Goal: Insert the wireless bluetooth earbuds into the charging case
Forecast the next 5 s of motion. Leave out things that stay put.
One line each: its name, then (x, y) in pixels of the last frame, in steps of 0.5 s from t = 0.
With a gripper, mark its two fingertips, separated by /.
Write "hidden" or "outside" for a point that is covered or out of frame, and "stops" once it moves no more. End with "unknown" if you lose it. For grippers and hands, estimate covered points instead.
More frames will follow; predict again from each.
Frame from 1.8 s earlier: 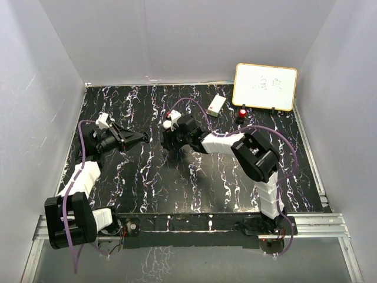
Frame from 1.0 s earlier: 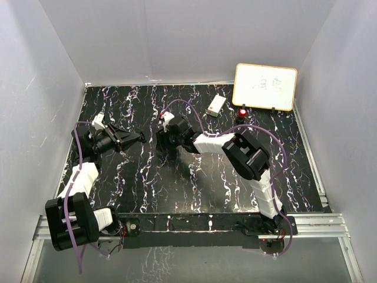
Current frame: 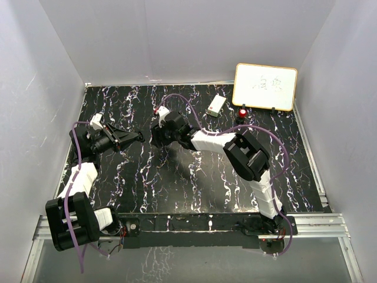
black charging case: (141, 137) (140, 136) (140, 136) (140, 136) (140, 136) (140, 136) (138, 135) (137, 135) (136, 135) (142, 134) (163, 136)
black earbud: (164, 146) (164, 146) (164, 146) (164, 146) (164, 146) (164, 146) (164, 146) (164, 146) (164, 144) (173, 124) (186, 118)
robot's left gripper: (137, 136)/(137, 134) (137, 136)/(137, 134) (137, 136)/(137, 134) (137, 136)/(137, 134) (137, 136)/(137, 134) (136, 135)/(136, 133) (134, 135)/(134, 132) (133, 135)/(133, 132) (133, 135)/(133, 132) (139, 134)/(138, 132) (161, 135)/(161, 133)
robot's right gripper: (152, 142)/(160, 137) (154, 137)/(162, 131) (158, 138)/(165, 132) (158, 140)/(165, 134) (158, 142)/(164, 135) (157, 143)/(162, 137) (158, 141)/(162, 136) (159, 139)/(161, 137) (163, 140)/(165, 138) (172, 122)/(174, 120) (186, 115)/(188, 113)

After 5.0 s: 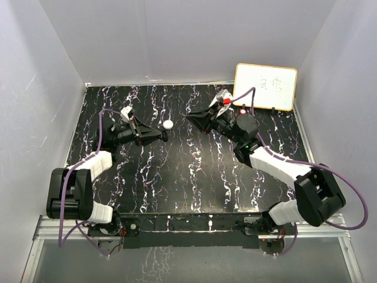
black charging case: (164, 136) (176, 136) (183, 136) (187, 135) (189, 134) stops
black earbud: (187, 117) (192, 119) (190, 121) (190, 124) (188, 126) stops
robot's left gripper: (162, 135)/(162, 133) (174, 135)/(175, 133) (180, 135)/(180, 133) (184, 133)/(185, 131) (186, 133)/(186, 131) stops
robot's right gripper: (187, 115)/(189, 113) (192, 118)/(194, 116) (190, 119)/(192, 118) (189, 123)/(191, 121) (189, 124)/(190, 122) stops

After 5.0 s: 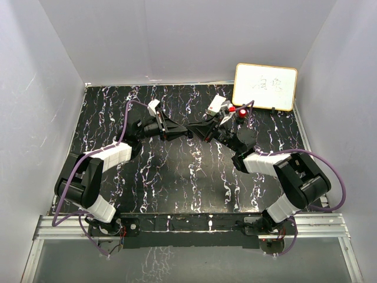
black earbud: (187, 128) (188, 128) (189, 129) (190, 131) (191, 133) (193, 130) (194, 133) (194, 136) (193, 138) (193, 137) hidden
robot's left gripper: (187, 131)/(188, 129) (188, 130)/(188, 128) (188, 130)/(188, 128) (187, 132)/(188, 130) (189, 133)/(189, 131) (191, 129)/(191, 127) (191, 133)/(191, 130) (191, 135)/(191, 132) (191, 138)/(191, 135) stops
robot's right gripper: (187, 125)/(189, 124) (187, 125)/(189, 123) (187, 125)/(190, 122) (191, 117)/(196, 112) (203, 131)/(216, 124) (193, 153)/(211, 143) (192, 151)/(210, 140) (188, 150)/(206, 138) (186, 143)/(204, 131) (189, 140)/(208, 129) (192, 137)/(211, 127)

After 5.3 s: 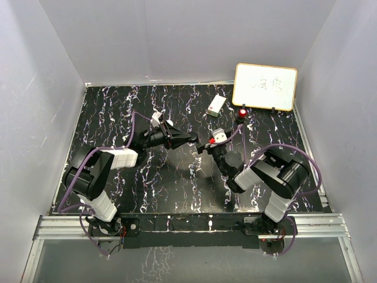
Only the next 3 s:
robot's left gripper: (190, 139)/(191, 136) (192, 137)/(193, 134) (193, 136)/(194, 134) (193, 134)/(195, 132) (182, 135)/(194, 126) (153, 127)/(170, 120) (125, 137)/(144, 129)
robot's right gripper: (196, 135)/(216, 126) (220, 126)/(244, 124) (224, 131)/(247, 130) (225, 135)/(248, 133) (224, 136)/(247, 135) (227, 137)/(249, 138) (231, 139)/(253, 144)

